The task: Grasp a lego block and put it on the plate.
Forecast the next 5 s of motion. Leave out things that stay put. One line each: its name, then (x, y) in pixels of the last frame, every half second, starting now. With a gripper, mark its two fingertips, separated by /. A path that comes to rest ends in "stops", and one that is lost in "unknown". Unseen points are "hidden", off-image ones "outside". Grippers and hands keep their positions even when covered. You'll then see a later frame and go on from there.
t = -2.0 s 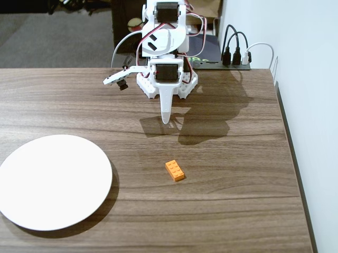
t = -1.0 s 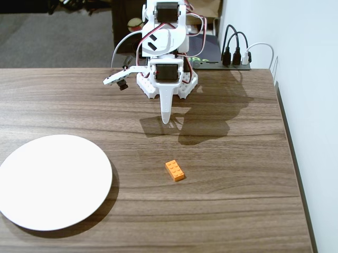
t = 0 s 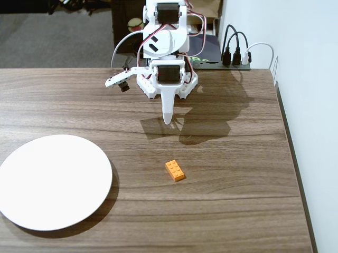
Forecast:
orange lego block: (175, 170) (175, 170) (175, 170) (175, 170) (175, 170) (175, 170) hidden hidden hidden (170, 161) (159, 140)
gripper: (167, 123)/(167, 123) (154, 129)/(154, 129) (138, 148)/(139, 148) (147, 158)/(147, 158) (162, 156)/(162, 156) (165, 159)/(180, 158) (164, 166)/(184, 164) (163, 175)/(182, 173) (163, 175)/(173, 174) (163, 170)/(170, 170) (162, 144)/(169, 144)

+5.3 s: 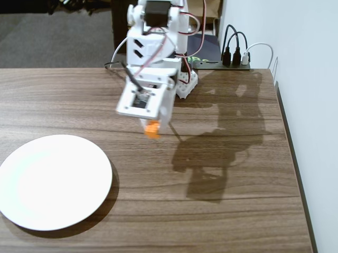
orange lego block: (153, 128) (112, 122) (83, 126) (72, 141) (70, 153) (72, 161) (71, 163) stops
gripper: (149, 132)/(156, 133) (110, 124)/(117, 126) (80, 128)/(86, 131) (63, 138)/(67, 142) (70, 155)/(74, 159) (71, 156)/(78, 164) (75, 147)/(83, 157) (123, 140)/(135, 147) (154, 130)/(155, 130) (163, 126)/(163, 126) (167, 124)/(167, 124)

